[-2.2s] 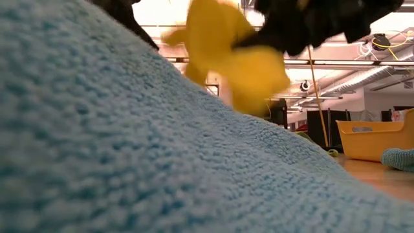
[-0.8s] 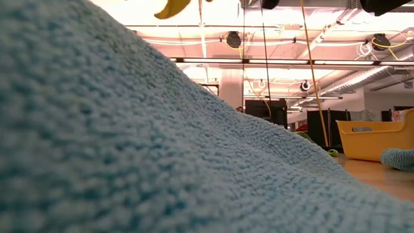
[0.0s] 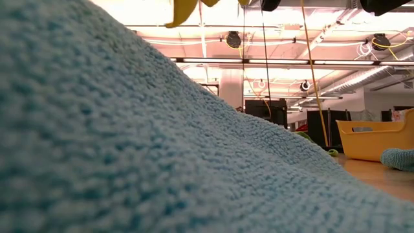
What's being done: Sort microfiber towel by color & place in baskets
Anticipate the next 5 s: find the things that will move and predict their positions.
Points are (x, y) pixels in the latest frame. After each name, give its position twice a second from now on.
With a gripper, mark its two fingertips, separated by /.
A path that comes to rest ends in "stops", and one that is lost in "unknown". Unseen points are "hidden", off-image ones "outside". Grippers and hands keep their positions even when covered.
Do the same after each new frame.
yellow microfiber towel: (197, 4) (207, 6) (210, 8) (209, 7) (211, 9) (216, 17) (199, 22) (193, 12) (199, 3) (181, 4) (166, 4)

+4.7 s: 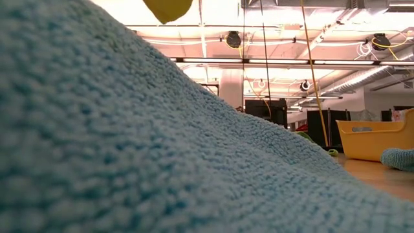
yellow microfiber towel: (168, 5) (168, 4) (178, 8) (167, 13) (159, 14) (151, 16) (148, 15) (145, 12) (154, 12) (152, 12) (146, 13)
robot's left gripper: outside outside outside (123, 5)/outside (126, 11)/(119, 5) outside (145, 5)/(151, 9) outside (156, 5)/(167, 17) outside/(167, 3) (161, 5)/(161, 7)
robot's right gripper: outside outside outside (177, 9)/(177, 9) (172, 17)/(172, 18) (162, 6)/(162, 6) outside outside outside outside outside

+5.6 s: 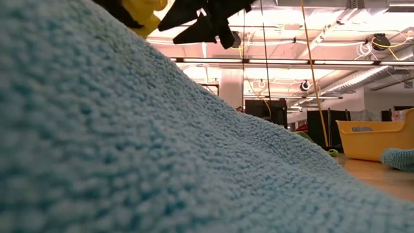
robot's left gripper: (145, 22)/(146, 23) (142, 71)/(142, 71) (131, 100)/(134, 102) (117, 91)/(125, 95) (132, 59)/(133, 48) (136, 43)/(127, 26) (132, 48)/(122, 38) (135, 45)/(124, 34) (136, 43)/(126, 31) (137, 42)/(126, 30) (140, 31)/(127, 13)
robot's right gripper: (163, 26)/(176, 37) (161, 20)/(174, 32) (163, 25)/(175, 35) (163, 25)/(176, 35) (172, 45)/(183, 55) (144, 82)/(160, 91) (111, 95)/(137, 105) (102, 101)/(130, 111) (97, 147)/(123, 144) (120, 151)/(121, 151) (163, 61)/(163, 61)

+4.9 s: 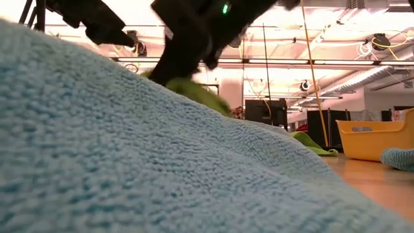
green microfiber towel: (184, 102) (182, 69) (180, 36) (181, 36) (182, 36) (179, 35) (160, 31) (143, 25) (127, 16) (139, 18) (138, 19)
robot's left gripper: (137, 40)/(127, 27) (152, 6)/outside outside outside outside outside outside outside outside outside outside
robot's right gripper: (151, 81)/(151, 81) outside outside outside outside outside outside/(208, 5) outside/(192, 1) outside (154, 4)/(156, 6) outside

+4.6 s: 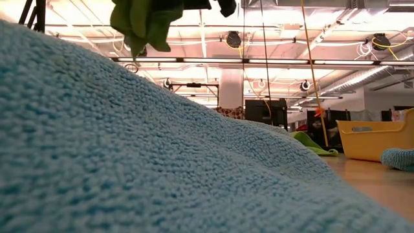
green microfiber towel: (144, 18) (136, 20) (137, 22) (153, 27) (164, 27) (163, 23) (160, 18) (161, 14) (153, 7) (154, 3) (161, 2)
robot's right gripper: (160, 8)/(161, 9) outside outside outside outside outside outside outside outside outside outside

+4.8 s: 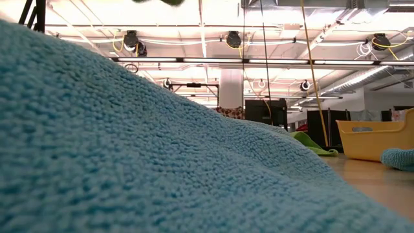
green microfiber towel: (163, 1) (159, 4) (164, 7) (176, 10) (191, 5) hidden (343, 8) (364, 42) (384, 85) (386, 100) (387, 116)
robot's right gripper: outside outside outside outside outside outside outside (326, 39)/(327, 39) (359, 85)/(361, 85) (369, 113)/(371, 113) (369, 105)/(385, 102)

